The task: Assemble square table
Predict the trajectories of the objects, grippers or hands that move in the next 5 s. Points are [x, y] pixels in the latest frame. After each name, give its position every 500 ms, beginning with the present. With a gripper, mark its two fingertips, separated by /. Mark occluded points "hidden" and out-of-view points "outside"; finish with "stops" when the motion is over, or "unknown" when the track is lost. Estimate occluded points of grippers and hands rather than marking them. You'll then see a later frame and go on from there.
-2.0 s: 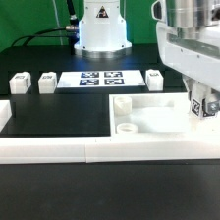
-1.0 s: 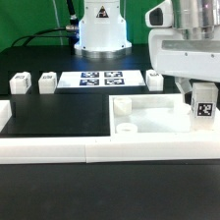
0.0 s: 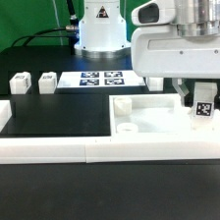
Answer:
white square tabletop: [161, 117] [159, 112] [159, 112] [158, 112] [158, 112] [158, 112] [158, 112] [158, 112] [158, 112] [158, 113] [157, 114]
white table leg with tags: [204, 107] [211, 105] [212, 104] [211, 104] [210, 103] [210, 103] [210, 103] [210, 103] [210, 103] [207, 104] [204, 104]
robot gripper: [187, 107]/[218, 108] [190, 105]/[207, 110] [189, 106]/[200, 110] [183, 94]/[204, 99] [178, 71]/[213, 75] [177, 61]/[217, 64] [177, 61]/[217, 65] [170, 63]/[210, 67] [159, 65]/[199, 68] [152, 69]/[191, 74] [147, 74]/[185, 80]

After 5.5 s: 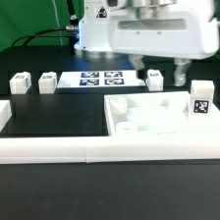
white table leg with tags: [154, 80] [154, 80] [154, 80] [154, 80] [154, 80] [154, 80] [154, 80] [151, 80] [151, 79] [149, 69] [141, 44]
robot gripper: [142, 79]/[179, 86] [143, 78]/[186, 80] [142, 80]/[184, 81] [139, 82]/[180, 83] [137, 80]/[175, 81] [135, 81]/[171, 83] [138, 82]/[165, 84] [142, 83]/[161, 84] [142, 82]/[159, 83] [140, 69]/[158, 71] [130, 42]/[149, 44]

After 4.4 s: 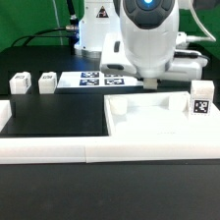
white table leg with tags: [150, 79] [143, 47] [140, 23] [143, 16] [148, 24] [155, 30] [143, 50] [128, 73] [126, 84] [128, 91] [129, 98]
robot gripper: [141, 81]/[159, 82] [132, 46]/[151, 48] [128, 18]/[150, 19] [130, 3]/[154, 3] [135, 1]/[161, 1] [141, 2]/[169, 1] [128, 22]/[157, 21] [115, 47]/[143, 48] [114, 60]/[141, 61] [115, 67]/[142, 68] [116, 74]/[143, 75]

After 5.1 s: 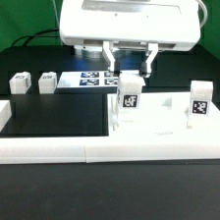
white table leg with tags: [200, 105] [200, 105] [199, 106] [199, 106] [199, 106] [199, 106] [201, 105] [203, 106] stops
white table leg with tags: [129, 99] [126, 103] [125, 104] [125, 104] [125, 104] [125, 104] [129, 103] [125, 104] [124, 106] [126, 106] [126, 106]
robot gripper: [117, 76]/[143, 76] [107, 78]/[152, 80] [103, 78]/[156, 82] [92, 72]/[147, 73] [94, 78]/[145, 78] [106, 95]/[148, 94] [115, 100]/[146, 102] [112, 100]/[135, 108] [116, 97]/[126, 111] [115, 96]/[133, 111] [110, 99]/[156, 107]

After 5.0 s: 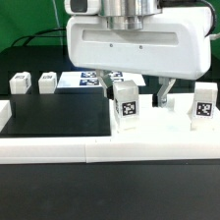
white square tabletop: [161, 116] [160, 116] [159, 116] [160, 116] [160, 116] [160, 116] [160, 116] [160, 116] [161, 116] [159, 114] [158, 112]
white table leg with tags: [204, 107] [203, 107] [203, 106] [204, 107] [204, 107] [204, 107] [204, 107] [204, 107] [204, 107] [202, 104] [200, 103]
robot gripper: [110, 99]/[156, 107] [108, 101]/[146, 107] [107, 104]/[135, 107] [112, 102]/[131, 109] [121, 101]/[125, 112] [130, 100]/[118, 115] [129, 100]/[124, 114] [124, 99]/[133, 112] [120, 98]/[142, 110] [128, 100]/[135, 112] [136, 101]/[129, 115]

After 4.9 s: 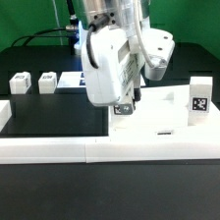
white square tabletop: [158, 111] [156, 114] [155, 116] [157, 116] [161, 116] [161, 115] [160, 115] [160, 116] [160, 116] [160, 115] [160, 112]
white table leg with tags: [200, 102] [200, 104] [199, 106] [201, 106] [204, 107] stops
white table leg with tags: [122, 107] [123, 108] [123, 109] [125, 109] [128, 109] stops
robot gripper: [137, 101]/[126, 114] [131, 98]/[142, 116] [120, 98]/[154, 116] [111, 101]/[146, 112] [117, 102]/[136, 112] [129, 102]/[125, 115] [132, 100]/[129, 117] [129, 97]/[140, 120] [118, 101]/[142, 117] [117, 103]/[138, 116] [126, 103]/[127, 117]

